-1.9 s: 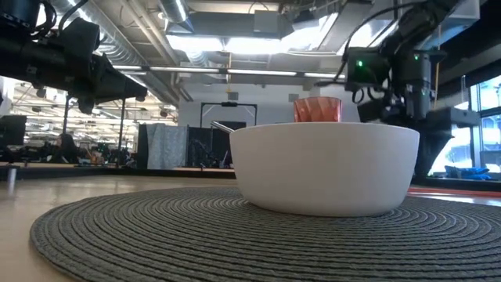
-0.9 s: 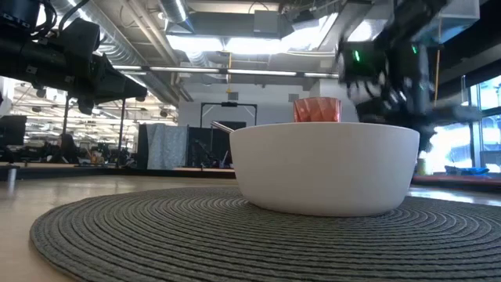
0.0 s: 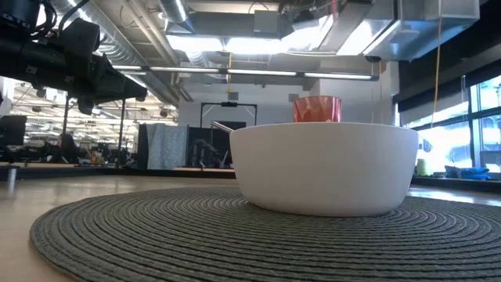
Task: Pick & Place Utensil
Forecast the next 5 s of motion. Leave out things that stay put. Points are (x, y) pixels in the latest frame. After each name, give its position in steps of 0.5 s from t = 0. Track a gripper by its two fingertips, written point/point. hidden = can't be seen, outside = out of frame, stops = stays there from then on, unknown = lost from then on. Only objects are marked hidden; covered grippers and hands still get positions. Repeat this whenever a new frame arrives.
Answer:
red straw: (334, 3) (300, 49) (303, 64) (307, 82) (309, 111) (310, 111) (312, 109) (317, 89) (352, 60) (374, 81) (365, 93)
red translucent cup: (318, 139) (318, 139) (318, 139) (320, 139) (327, 139) (327, 139) (330, 138) (333, 128) (370, 89) (398, 110) (387, 128)
robot's right gripper: outside (300, 11)/(300, 11) (306, 56)/(306, 56) (310, 68)/(310, 69) (317, 65)/(316, 70) (339, 83)/(341, 88) (337, 112)/(340, 116) (335, 102)/(336, 103) (359, 66)/(359, 67) (382, 82)/(381, 82) (376, 98)/(375, 99)

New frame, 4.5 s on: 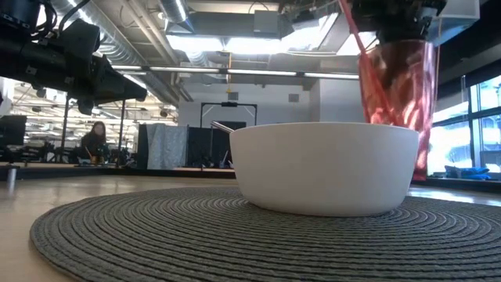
red straw: (374, 81) (365, 93) (363, 98) (361, 102) stops
red translucent cup: (398, 110) (387, 128) (386, 129) stops
robot's left gripper: (147, 93)/(147, 93) (147, 93)/(147, 93) (147, 93)/(147, 93) (147, 93)/(147, 93) (146, 99)/(146, 99) (152, 66)/(152, 66) (152, 25)/(152, 25) (131, 16)/(131, 16) (128, 48)/(128, 48) (122, 38)/(122, 38) (125, 57)/(125, 57)
robot's right gripper: (382, 82)/(381, 82) (376, 98)/(375, 99) (379, 98)/(376, 103) (367, 53)/(362, 64) outside outside (422, 18)/(422, 18) (416, 28)/(415, 29) (410, 36)/(410, 36) (405, 58)/(404, 58) (400, 63)/(400, 63)

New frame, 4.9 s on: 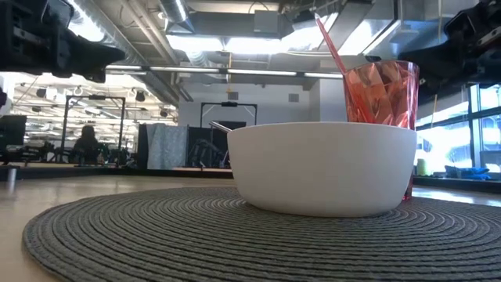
robot's left gripper: (122, 54)/(122, 54) (130, 71)/(130, 71) (133, 78)/(133, 78) stops
robot's right gripper: (401, 58)/(401, 58) (399, 71)/(399, 71) stops

